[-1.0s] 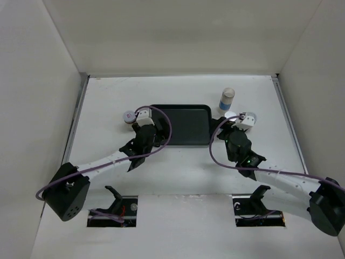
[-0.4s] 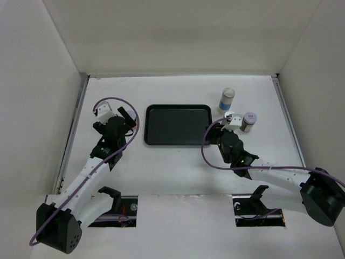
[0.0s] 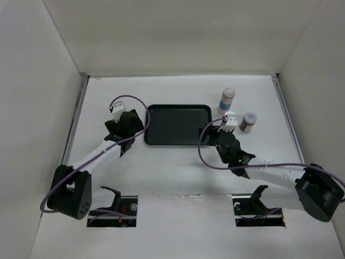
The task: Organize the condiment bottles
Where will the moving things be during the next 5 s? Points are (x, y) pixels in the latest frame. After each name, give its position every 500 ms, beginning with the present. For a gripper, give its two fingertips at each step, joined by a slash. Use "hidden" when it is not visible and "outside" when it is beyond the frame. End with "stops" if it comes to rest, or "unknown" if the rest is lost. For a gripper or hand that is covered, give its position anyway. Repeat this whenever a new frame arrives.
tall white bottle with blue label: (228, 124) (228, 124) (228, 124) (228, 124) (228, 124) (228, 124) (228, 124) (228, 124) (203, 117) (161, 129) (158, 131)
robot's left gripper: (119, 130)/(136, 123) (124, 118)/(139, 113) (125, 117)/(137, 113) (149, 109)/(161, 107) (150, 109)/(167, 107) (140, 117)/(150, 113) (134, 131)/(142, 127) (131, 132)/(138, 127) (129, 132)/(135, 127) stops
robot's right gripper: (199, 129)/(215, 129) (198, 129)/(214, 129) (198, 128)/(214, 129) (198, 128)/(214, 129) (199, 127)/(216, 127) (214, 121)/(219, 122) (228, 110)/(246, 116) (223, 114)/(235, 116) (199, 108)/(212, 108) (153, 123)/(165, 118) (157, 119)/(175, 113)

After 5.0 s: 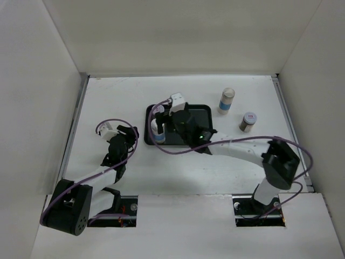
tall white bottle with blue label: (226, 101) (226, 101) (226, 101) (224, 100) (183, 112) (178, 114) stops
short dark spice jar with white lid: (248, 122) hidden (248, 122) hidden (248, 122) (248, 122) hidden hidden hidden hidden (197, 127)
robot's right gripper: (157, 119)/(175, 113) (219, 90)/(238, 93) (223, 91)/(237, 93) (222, 89)/(234, 91) (177, 104)/(189, 101) (169, 105)/(186, 101) (240, 97)/(258, 105) (242, 114)/(257, 121) (233, 109)/(246, 114) (191, 121)/(203, 120) (191, 115)/(209, 115)

